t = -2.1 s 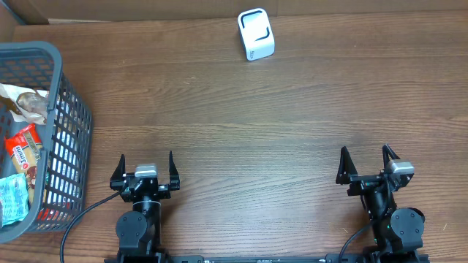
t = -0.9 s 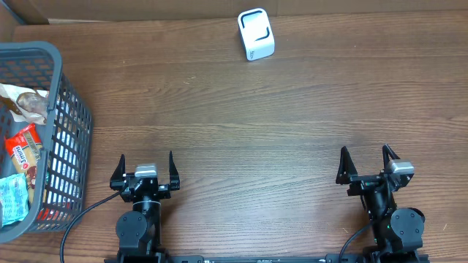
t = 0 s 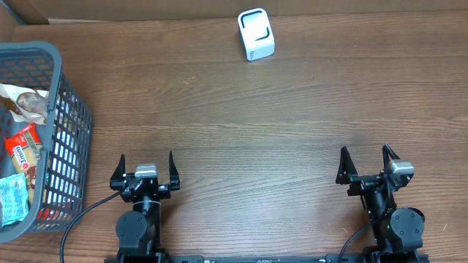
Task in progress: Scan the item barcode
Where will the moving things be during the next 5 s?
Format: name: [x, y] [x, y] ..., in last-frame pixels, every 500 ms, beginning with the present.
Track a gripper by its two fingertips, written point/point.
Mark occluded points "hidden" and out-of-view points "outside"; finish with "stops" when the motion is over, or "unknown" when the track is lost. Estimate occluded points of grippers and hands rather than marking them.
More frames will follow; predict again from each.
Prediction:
left gripper: [123, 154]/[171, 151] [123, 154]/[172, 151] [123, 152]/[172, 149] [107, 139]/[164, 136] [55, 76]/[149, 75] [31, 40]/[134, 38] [0, 62]/[23, 73] [1, 67]/[36, 80] [11, 86]/[42, 93] [22, 97]/[38, 102] [24, 97]/[32, 100]

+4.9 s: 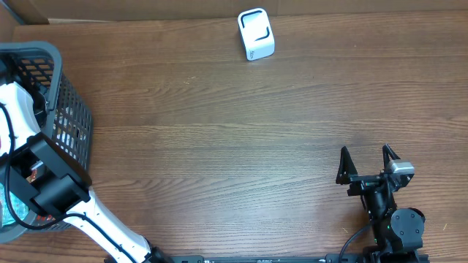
beige and brown snack pouch: hidden [23, 99] [101, 102] [179, 105] [242, 118] [258, 127] stops
left gripper: [28, 99]/[35, 102] [15, 89]/[23, 92] [95, 89]/[104, 92] [175, 89]/[185, 92] [241, 101]/[250, 103] [254, 109]/[280, 117] [244, 91]/[286, 104] [105, 62]/[183, 67] outside outside [0, 150]/[38, 133]

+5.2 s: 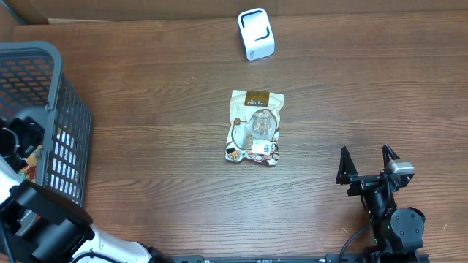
beige and brown snack pouch: [254, 127] [254, 127] [254, 127] [254, 127] [254, 127] [254, 127] [254, 127] [254, 127] [254, 127] [264, 126] [271, 125]
white tube with gold cap: [63, 162] [63, 162] [63, 162] [62, 162] [51, 156] [33, 130] [74, 104] [180, 130] [211, 148] [217, 152] [219, 153]
left gripper: [0, 150]/[38, 133] [32, 155]/[60, 143] [46, 158]/[66, 148] [48, 156]/[65, 148] [39, 151]/[56, 143] [18, 128]/[39, 118] [58, 103]/[84, 96] [171, 120]/[192, 121] [204, 132]/[221, 135] [201, 135]/[231, 136] [180, 108]/[231, 109]

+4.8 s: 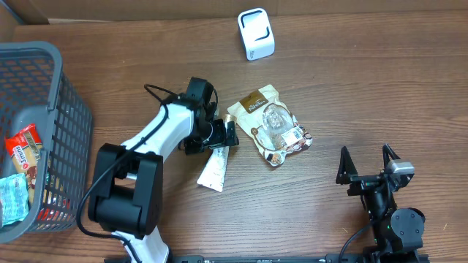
red spaghetti packet: [38, 174] [38, 174] hidden [38, 174] [38, 174] [41, 174] [42, 174] [42, 174] [43, 173] [38, 155] [32, 137]
small teal packet: [12, 199] [12, 199] [12, 199] [12, 199] [12, 199] hidden hidden hidden [12, 199] [17, 197] [22, 196]
left gripper: [196, 136]/[236, 136] [157, 67]/[224, 68] [11, 58]/[95, 45] [2, 122]/[23, 108] [0, 155]/[37, 139] [16, 169]/[48, 157] [20, 171]/[50, 159] [23, 171]/[50, 160] [26, 171]/[50, 161] [21, 155]/[45, 144] [16, 139]/[39, 128]

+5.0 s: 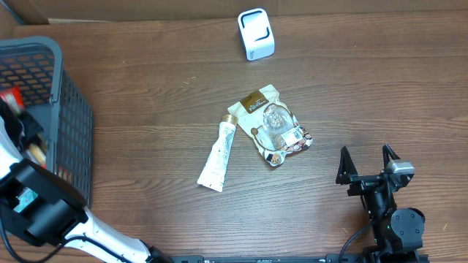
white tube with gold cap: [219, 153] [219, 153] [219, 153] [219, 153] [227, 155] [235, 156] [239, 156] stops
red spaghetti packet: [32, 137] [70, 102] [108, 67] [182, 123] [199, 142] [215, 161] stops
left gripper: [16, 139]/[39, 128] [52, 108]/[78, 101] [88, 77]/[117, 75] [171, 118]/[191, 120] [187, 136]/[208, 139] [203, 155]/[224, 158] [133, 108]/[197, 109] [0, 91]/[101, 79] [0, 131]/[50, 115] [0, 153]/[41, 133] [3, 170]/[41, 151]

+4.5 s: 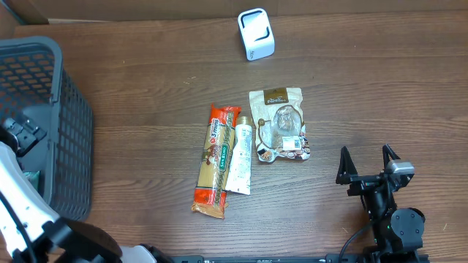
small teal packet: [22, 196] hidden hidden hidden hidden hidden [20, 153] [48, 95] [132, 101] [179, 141] [186, 146]
left gripper: [0, 153]/[41, 133] [3, 170]/[41, 151] [6, 187]/[41, 169] [7, 197]/[41, 180] [17, 197]/[36, 186] [19, 191]/[35, 182] [11, 157]/[25, 148] [34, 101]/[48, 95] [119, 100]/[140, 100] [168, 134]/[192, 135] [165, 140]/[202, 141]

